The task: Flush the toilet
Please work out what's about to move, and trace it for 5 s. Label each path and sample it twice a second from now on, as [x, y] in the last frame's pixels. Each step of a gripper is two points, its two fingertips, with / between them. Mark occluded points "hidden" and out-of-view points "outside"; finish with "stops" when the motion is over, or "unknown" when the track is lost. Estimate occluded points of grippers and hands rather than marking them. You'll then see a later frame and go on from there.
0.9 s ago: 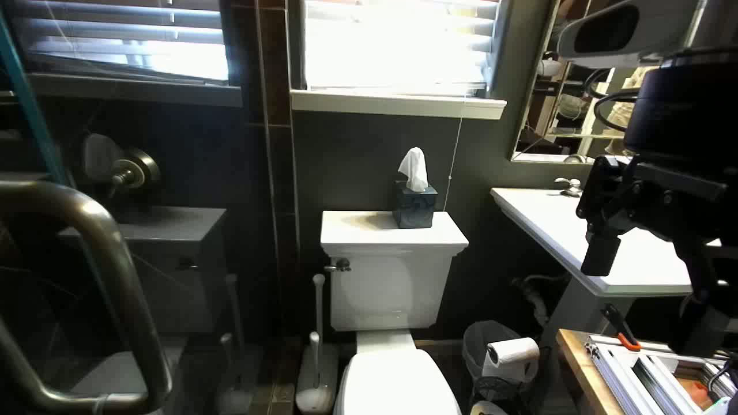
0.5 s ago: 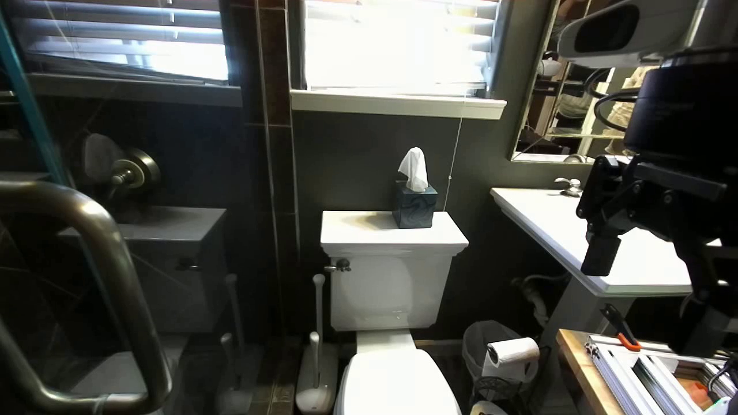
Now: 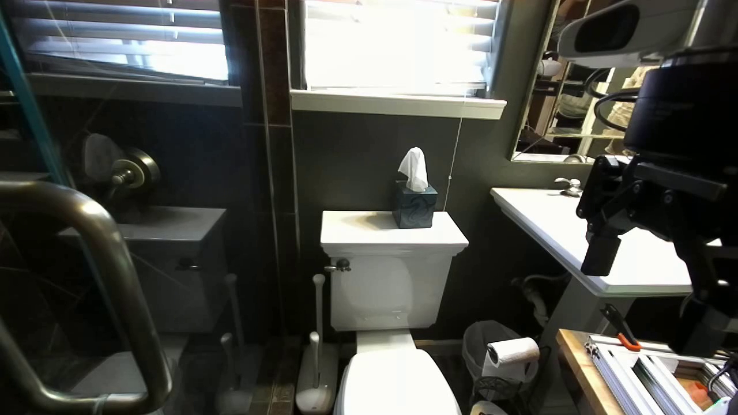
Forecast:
gripper: [594, 273]/[680, 347] [477, 247]/[478, 286] [422, 247]/[396, 263] [382, 240]/[368, 243] [362, 246]/[362, 246] [358, 254]/[357, 254] [354, 256]/[354, 256] [347, 260]/[346, 260] [343, 260]/[342, 260] [338, 265]/[338, 265] [328, 265]/[328, 265]

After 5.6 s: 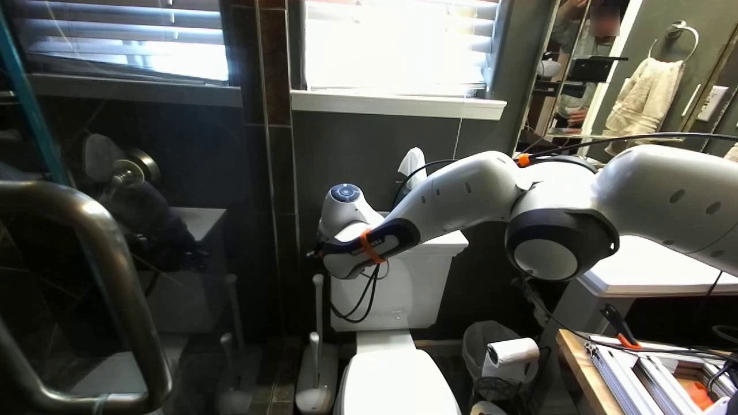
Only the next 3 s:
gripper: [324, 267]/[324, 267] [325, 271]/[325, 272] [327, 276]/[327, 276] [311, 267]/[311, 267] [310, 266]/[309, 266] [349, 253]/[335, 261] [366, 242]/[350, 263]

